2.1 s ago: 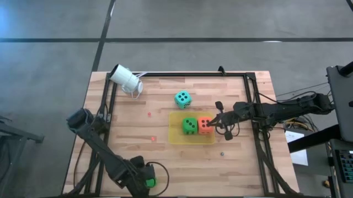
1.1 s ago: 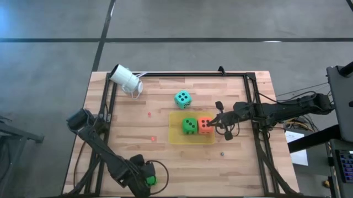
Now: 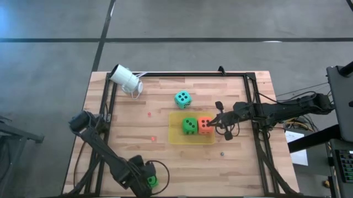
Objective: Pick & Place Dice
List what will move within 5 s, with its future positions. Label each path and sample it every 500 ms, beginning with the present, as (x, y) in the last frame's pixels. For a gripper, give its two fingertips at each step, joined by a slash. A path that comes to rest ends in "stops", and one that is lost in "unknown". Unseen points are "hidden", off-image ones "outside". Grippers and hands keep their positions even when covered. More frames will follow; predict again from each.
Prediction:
green foam die: (148, 178) (148, 179) (148, 180) (149, 181) (150, 182) (152, 181) (153, 180) (155, 176) (164, 160) (173, 133) (177, 125)
robot's left gripper: (144, 170)/(148, 187) (144, 169)/(147, 186) (144, 172)/(145, 189) (146, 173)/(146, 191) (148, 174)/(147, 191) (152, 172)/(152, 190) (153, 173)/(152, 188) (154, 172)/(154, 185) (159, 160)/(160, 173) (170, 126)/(172, 138) (173, 117)/(174, 129)

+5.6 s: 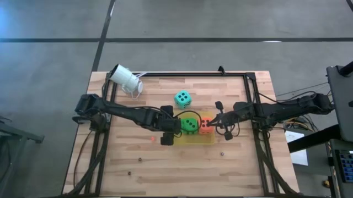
green foam die: (190, 126) (190, 126) (189, 126) (189, 126) (190, 124) (191, 123) (192, 120) stops
robot's left gripper: (174, 119)/(175, 131) (174, 119)/(174, 131) (173, 118)/(173, 129) (173, 118)/(174, 129) (175, 118)/(175, 129) (176, 118)/(176, 129) (177, 113)/(177, 125) stops

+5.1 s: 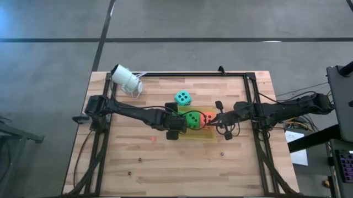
robot's left gripper: (178, 111)/(178, 126) (178, 111)/(178, 125) (178, 111)/(179, 125) (178, 111)/(179, 125) (179, 111)/(180, 125) (179, 111)/(180, 125) (179, 111)/(180, 125) (179, 111)/(181, 125) (178, 109)/(179, 123) (174, 107)/(176, 121) (168, 104)/(171, 119)
robot's right gripper: (206, 125)/(206, 125) (206, 125)/(206, 125) (206, 125)/(206, 125) (206, 125)/(206, 125) (199, 124)/(199, 124) (193, 123)/(193, 123) (183, 118)/(183, 118) stops

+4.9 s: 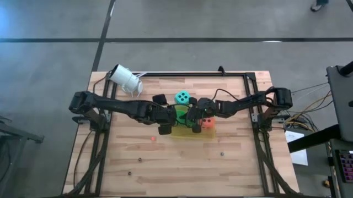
robot's left gripper: (169, 105)/(172, 119) (167, 103)/(170, 118) (167, 103)/(170, 118) (166, 103)/(170, 118) (166, 103)/(170, 118) (166, 103)/(170, 118) (166, 103)/(169, 118) (166, 103)/(169, 118) (165, 100)/(170, 114) (169, 95)/(175, 108) (172, 84)/(179, 96)
robot's right gripper: (181, 118)/(181, 118) (182, 117)/(182, 117) (184, 115)/(184, 115) (185, 114)/(185, 114) (190, 114)/(190, 114) (197, 115)/(197, 115) (202, 114)/(202, 114) (205, 112)/(205, 112) (206, 111)/(206, 111) stops

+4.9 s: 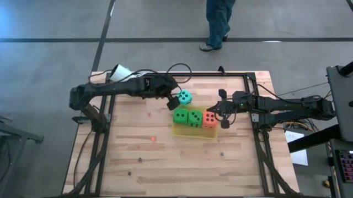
teal foam die: (184, 98) (184, 98) (184, 98) (183, 98) (174, 102) stops
robot's left gripper: (172, 85)/(179, 97) (170, 84)/(178, 96) (169, 87)/(176, 99) (166, 88)/(173, 101) (163, 87)/(169, 100) (162, 87)/(169, 100) (168, 88)/(175, 100) (169, 91)/(178, 101) stops
robot's right gripper: (207, 110)/(207, 110) (207, 98)/(207, 98) (198, 96)/(198, 96) (191, 95)/(191, 95) (182, 98)/(182, 98) (194, 94)/(194, 94) (204, 97)/(204, 97) (209, 98)/(209, 98) (209, 99)/(209, 99) (209, 107)/(209, 107) (209, 107)/(209, 107)

